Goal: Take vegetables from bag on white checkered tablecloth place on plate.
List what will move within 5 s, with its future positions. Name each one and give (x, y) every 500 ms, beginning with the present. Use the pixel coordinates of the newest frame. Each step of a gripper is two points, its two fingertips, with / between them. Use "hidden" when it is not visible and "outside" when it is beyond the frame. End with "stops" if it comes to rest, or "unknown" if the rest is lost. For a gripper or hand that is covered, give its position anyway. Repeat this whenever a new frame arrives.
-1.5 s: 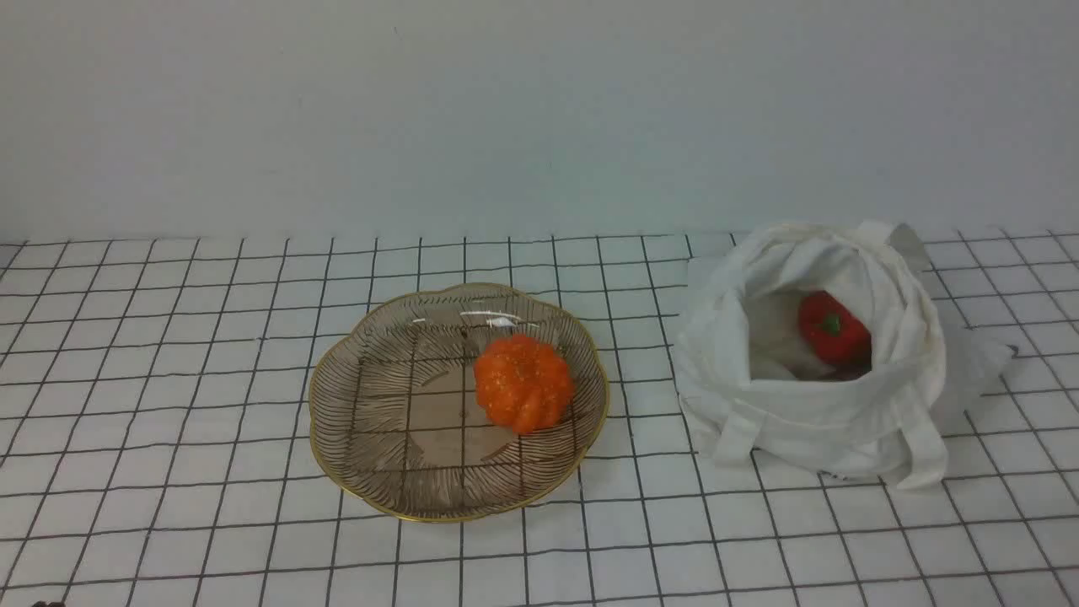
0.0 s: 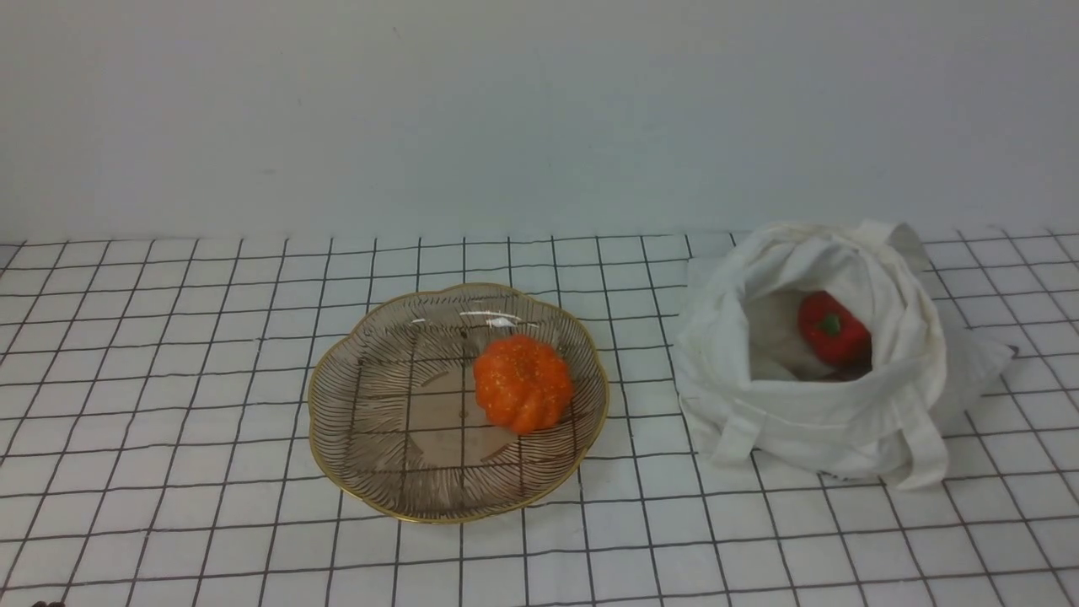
white radish with green leaves: hidden hidden hidden hidden hidden (816, 300) (826, 325) (838, 347) (715, 333) (488, 386) (428, 435)
white cloth bag: (826, 354) (826, 354) (826, 354) (823, 346) (818, 333) (813, 320) (790, 332) (777, 341) (771, 344) stops
red bell pepper: (833, 329) (833, 329) (833, 329) (829, 327) (824, 324) (818, 320) (785, 322) (778, 320) hidden (777, 319) (777, 319)
robot's right gripper: outside outside (885, 276)/(885, 275) (766, 380)/(812, 366) (755, 409)/(810, 384) (780, 307)/(835, 286) (806, 330)/(862, 309) (788, 382)/(844, 364) (738, 349)/(797, 339) (446, 440)/(499, 414) (399, 437)/(465, 407)

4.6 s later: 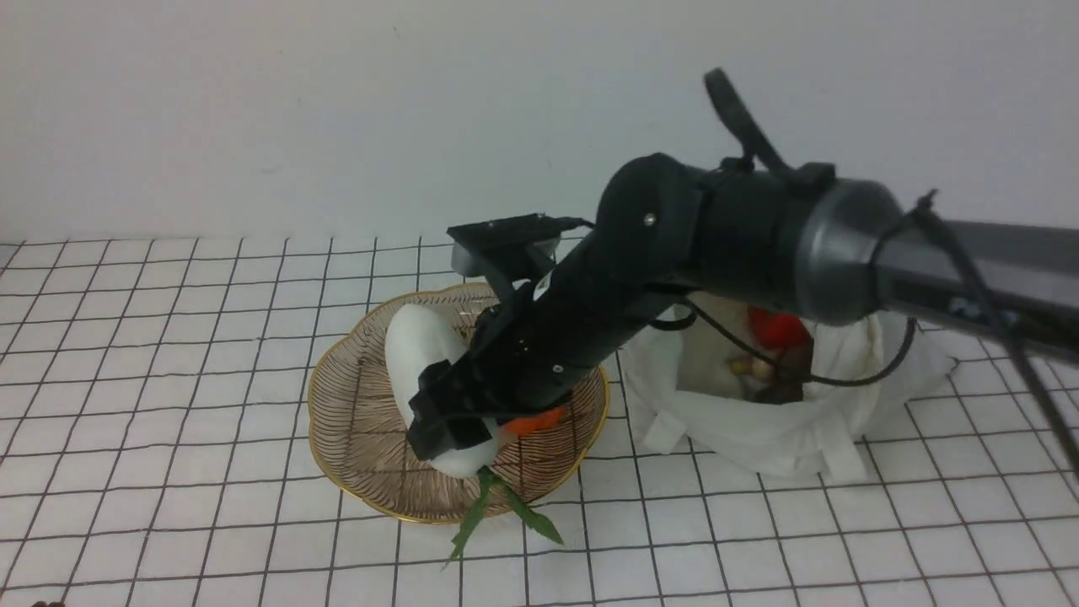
white radish with green leaves: (442, 401) (425, 443) (438, 437) stops
robot's right gripper: (429, 442)/(481, 417) (405, 421)/(472, 386) (572, 210)/(579, 206) outside outside outside outside outside outside stops

